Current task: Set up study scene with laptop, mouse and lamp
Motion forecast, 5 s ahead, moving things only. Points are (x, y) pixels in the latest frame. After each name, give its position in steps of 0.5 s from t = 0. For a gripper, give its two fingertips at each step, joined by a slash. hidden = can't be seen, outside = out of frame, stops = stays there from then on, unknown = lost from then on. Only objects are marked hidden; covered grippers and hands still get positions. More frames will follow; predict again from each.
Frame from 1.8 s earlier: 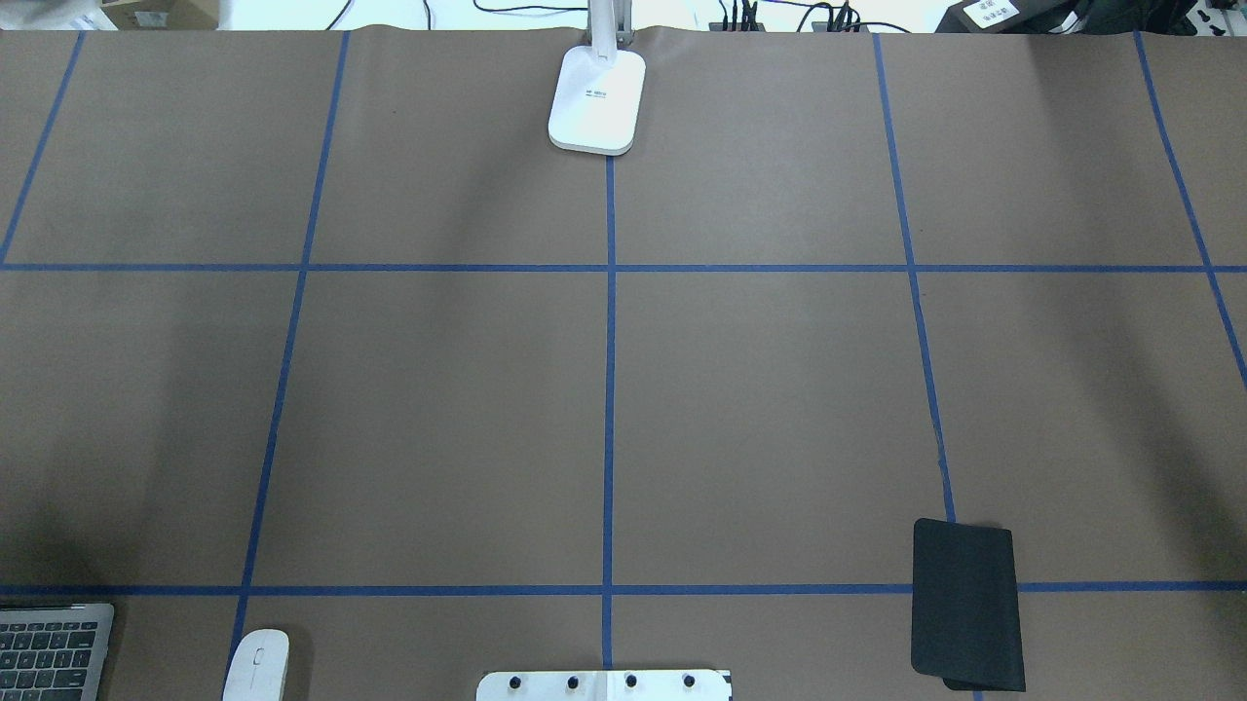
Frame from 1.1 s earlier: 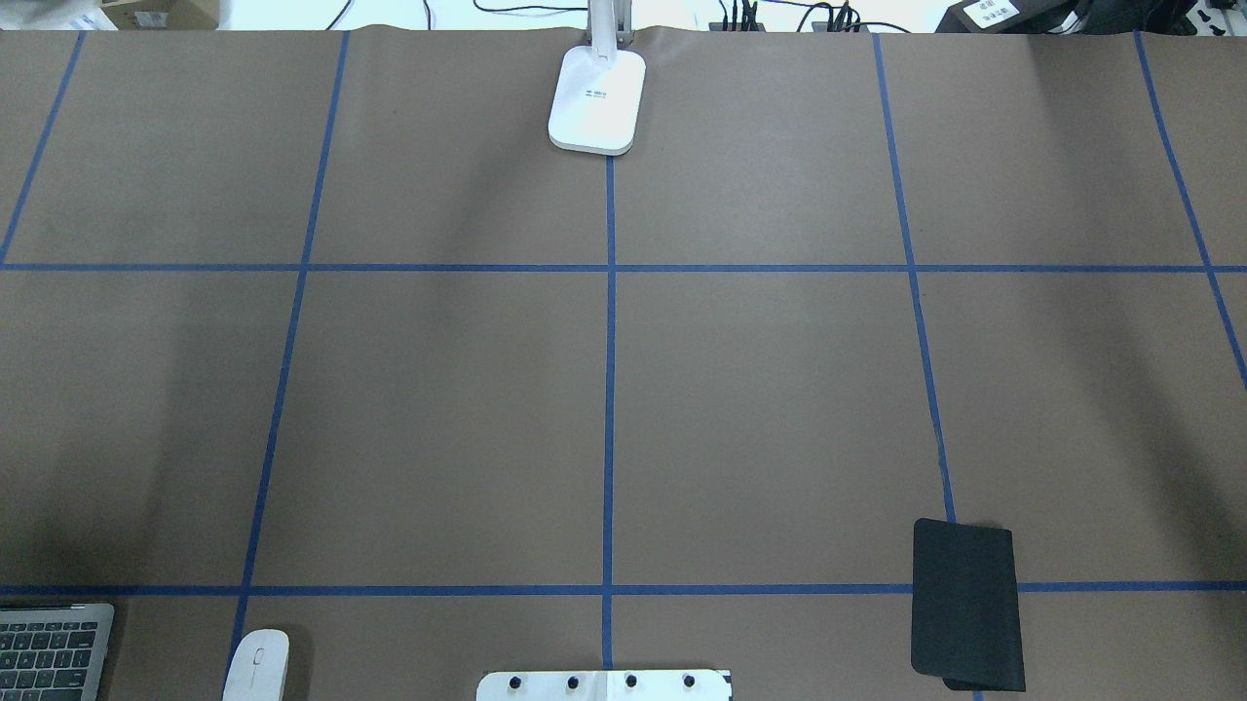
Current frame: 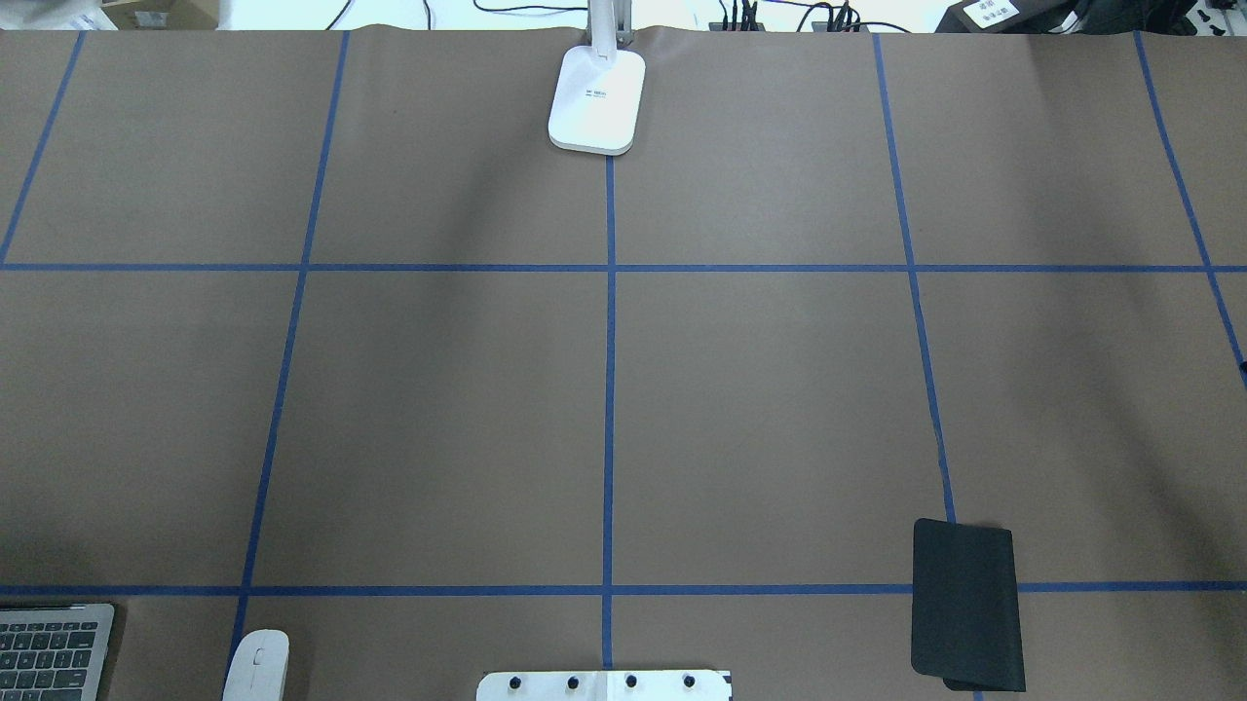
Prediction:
robot's right gripper: outside (1227, 407)/outside (1229, 479)/outside (1187, 502)/(1238, 470) (1137, 510)/(1189, 485) (1133, 510)/(1185, 484) (1133, 510)/(1185, 484) (1132, 510)/(1184, 484) stops

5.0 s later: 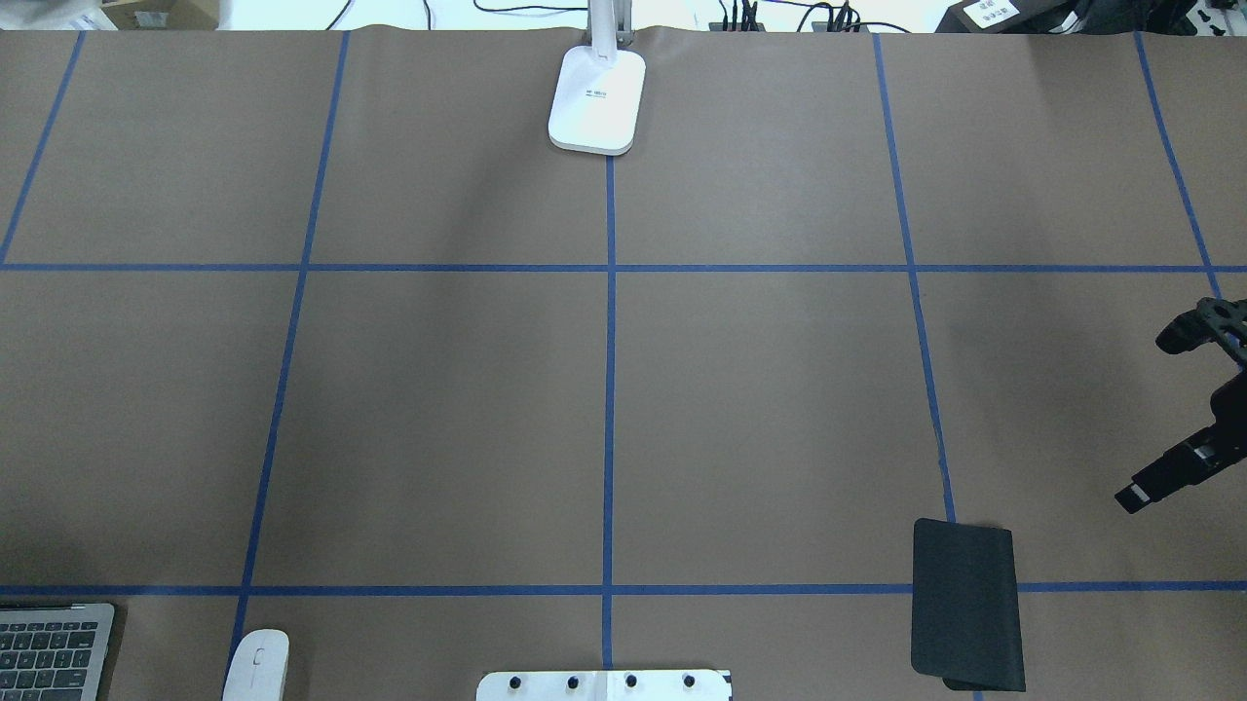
robot's right gripper: (1125, 504)/(1176, 477) (1125, 503)/(1176, 477) (1124, 504)/(1176, 477) (1125, 503)/(1176, 477) (1124, 504)/(1176, 477) (1123, 505)/(1174, 478) (1123, 506)/(1174, 478) (1122, 505)/(1173, 478) (1121, 505)/(1172, 478) (1108, 493)/(1158, 467) (1102, 490)/(1152, 463)

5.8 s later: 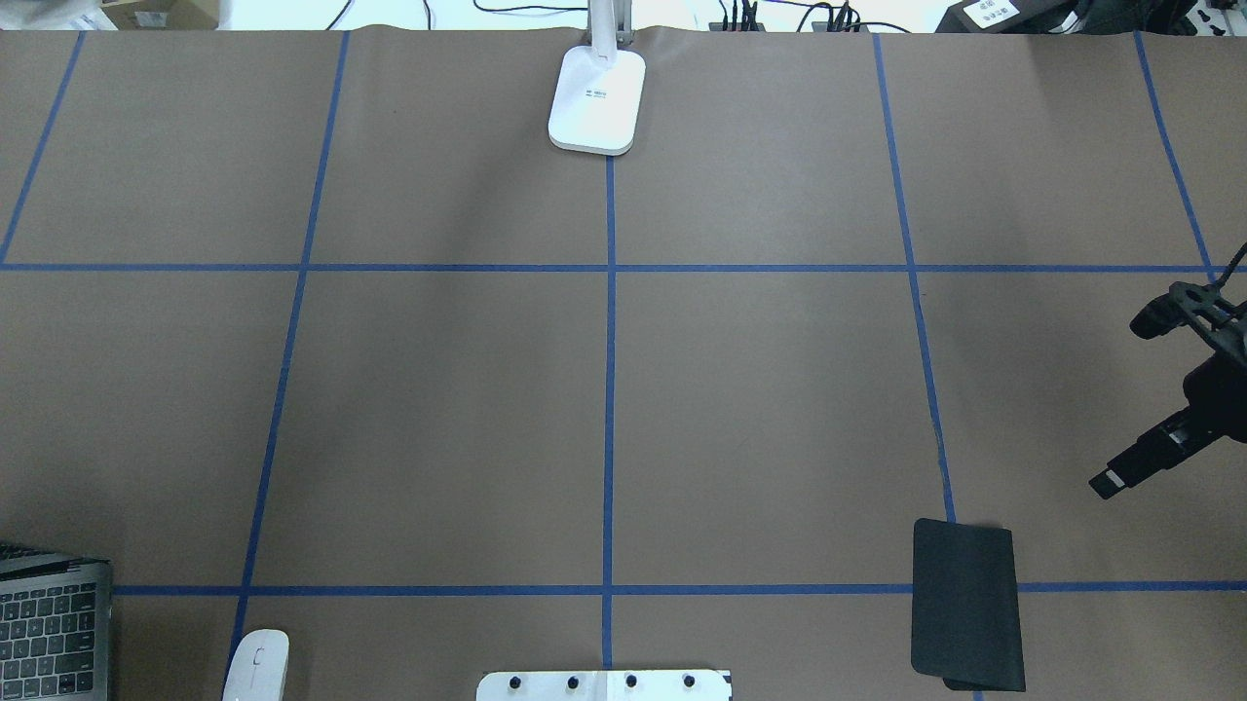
open grey laptop: (49, 627) (52, 618) (58, 604) (73, 579) (95, 524) (125, 448) (188, 399) (255, 355) (305, 338) (347, 332) (377, 300)
robot's left gripper: outside outside outside outside outside (11, 307)/(9, 312) (96, 225)/(95, 230) (194, 187)/(193, 192) (274, 193)/(273, 197) (321, 187)/(320, 192) (359, 159)/(359, 163)
robot's right gripper: (1098, 489)/(1146, 461) (1097, 489)/(1144, 461) (1097, 489)/(1144, 461) (1099, 488)/(1147, 461) (1100, 485)/(1148, 459) (1101, 482)/(1150, 456) (1103, 478)/(1153, 453) (1107, 470)/(1157, 446) (1108, 465)/(1159, 440) stops

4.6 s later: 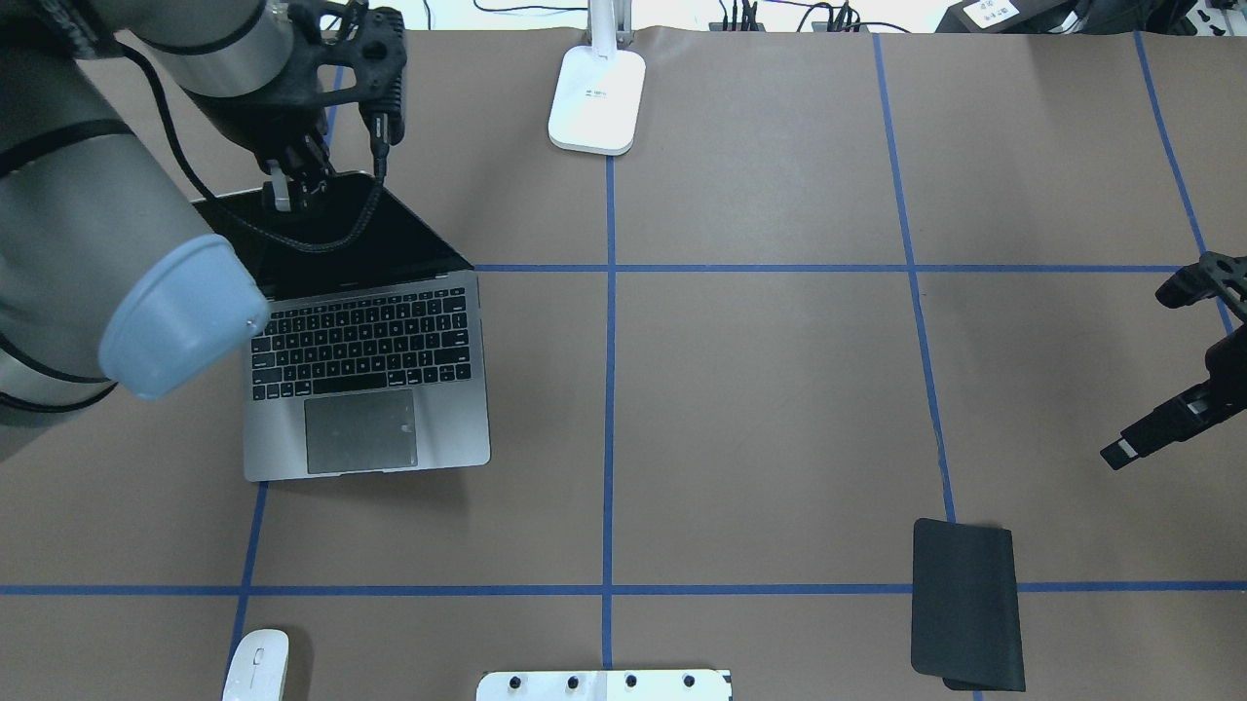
open grey laptop: (355, 331) (382, 295) (412, 274) (428, 270) (435, 268) (438, 269) (440, 269) stops
robot's left gripper: (330, 186)/(329, 190) (364, 152)/(364, 157) (424, 142)/(424, 146) (458, 134)/(458, 138) (477, 136)/(477, 140) (484, 143)/(484, 147) (497, 158)/(497, 162) (499, 161)/(499, 165) (501, 161)/(501, 169) (503, 153)/(502, 174) (501, 151)/(501, 177)
robot's right gripper: (1110, 460)/(1160, 436) (1109, 459)/(1160, 435) (1109, 458)/(1159, 434) (1108, 457)/(1159, 433) (1101, 449)/(1151, 425) (1100, 448)/(1150, 424) (1100, 448)/(1150, 424) (1100, 448)/(1150, 424) (1101, 445)/(1152, 422) (1103, 443)/(1154, 419) (1094, 435)/(1143, 410)

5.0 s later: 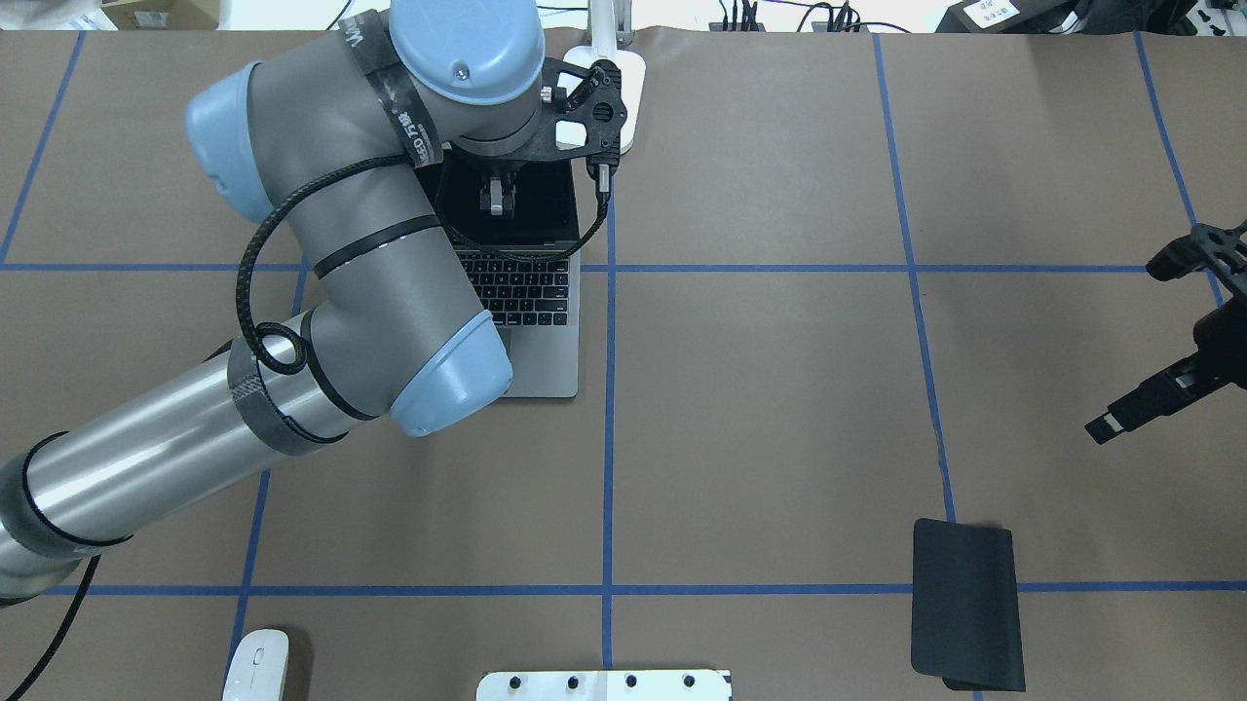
robot's left gripper: (501, 151)/(501, 177) (477, 169)/(477, 205) (380, 238)/(389, 298) (193, 362)/(224, 420) (83, 426)/(164, 469) (88, 449)/(185, 463) (142, 476)/(236, 476) (152, 499)/(245, 500) (149, 507)/(242, 510) stops
robot's right gripper: (1095, 435)/(1144, 411) (1068, 420)/(1117, 399) (1025, 412)/(1079, 402) (977, 452)/(1037, 452) (973, 518)/(1037, 520) (1000, 560)/(1066, 562) (994, 594)/(1063, 595) (991, 617)/(1060, 615) (992, 615)/(1061, 614) (967, 581)/(1033, 582) (965, 574)/(1027, 576)

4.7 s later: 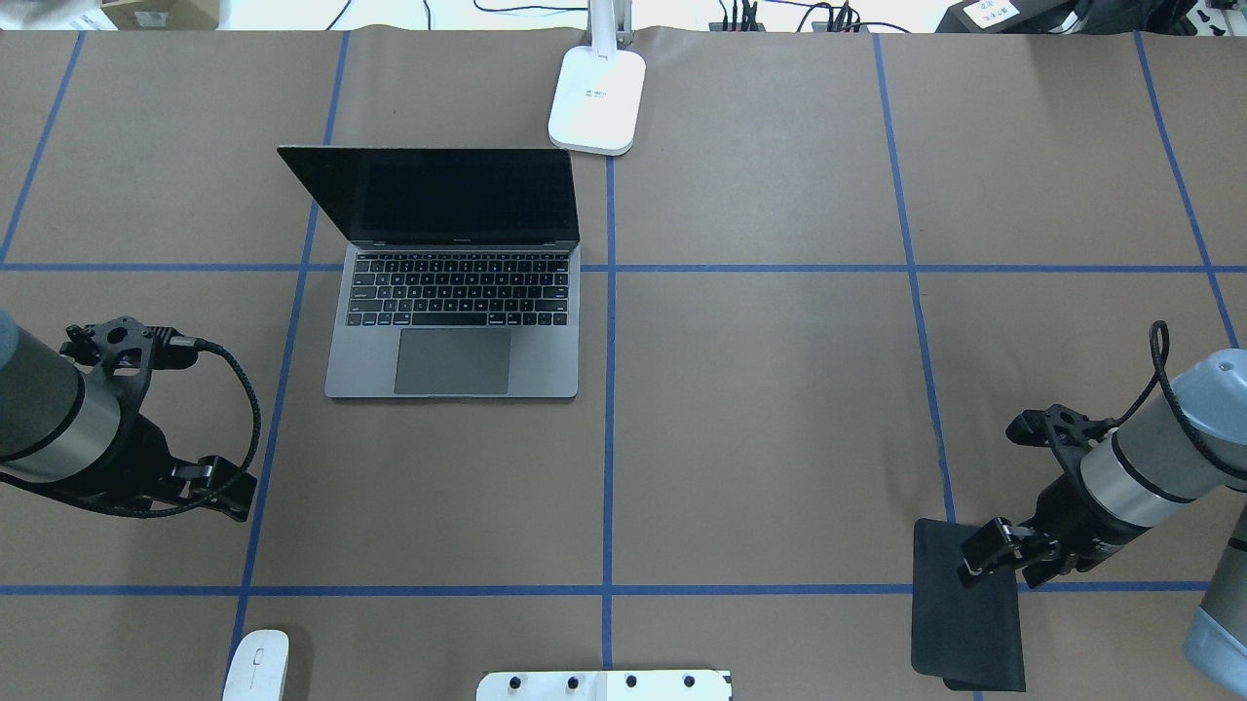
robot's right gripper: (963, 576)/(1025, 577) (965, 573)/(1028, 576) (967, 575)/(1030, 578) (957, 574)/(1017, 577) (942, 540)/(1001, 542) (955, 552)/(1014, 550) (960, 572)/(1018, 569) (972, 587)/(1030, 583) (976, 594)/(1029, 590) (978, 598)/(1024, 594) (983, 599)/(1015, 596)

